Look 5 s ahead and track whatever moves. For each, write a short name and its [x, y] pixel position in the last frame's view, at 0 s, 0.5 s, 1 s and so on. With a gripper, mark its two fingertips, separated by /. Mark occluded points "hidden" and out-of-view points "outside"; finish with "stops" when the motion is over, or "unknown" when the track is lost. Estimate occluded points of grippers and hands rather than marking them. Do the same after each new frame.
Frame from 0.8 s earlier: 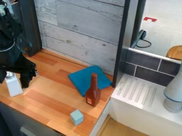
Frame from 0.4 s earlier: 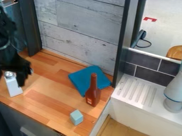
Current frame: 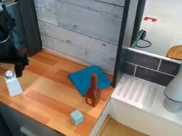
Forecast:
white salt shaker with silver cap: [13, 84] [13, 84] [13, 84] [13, 83] [12, 83] [12, 84] [11, 85] [14, 78] [33, 43] [42, 52] [42, 60]
black robot gripper: [0, 74]/[19, 77] [1, 74]/[22, 75] [0, 74]/[15, 75] [0, 73]/[11, 73] [0, 72]/[11, 72] [0, 74]/[12, 73] [0, 75]/[11, 74] [4, 69]/[14, 68] [24, 34]/[35, 33] [35, 44]/[45, 43] [35, 51]/[45, 51]

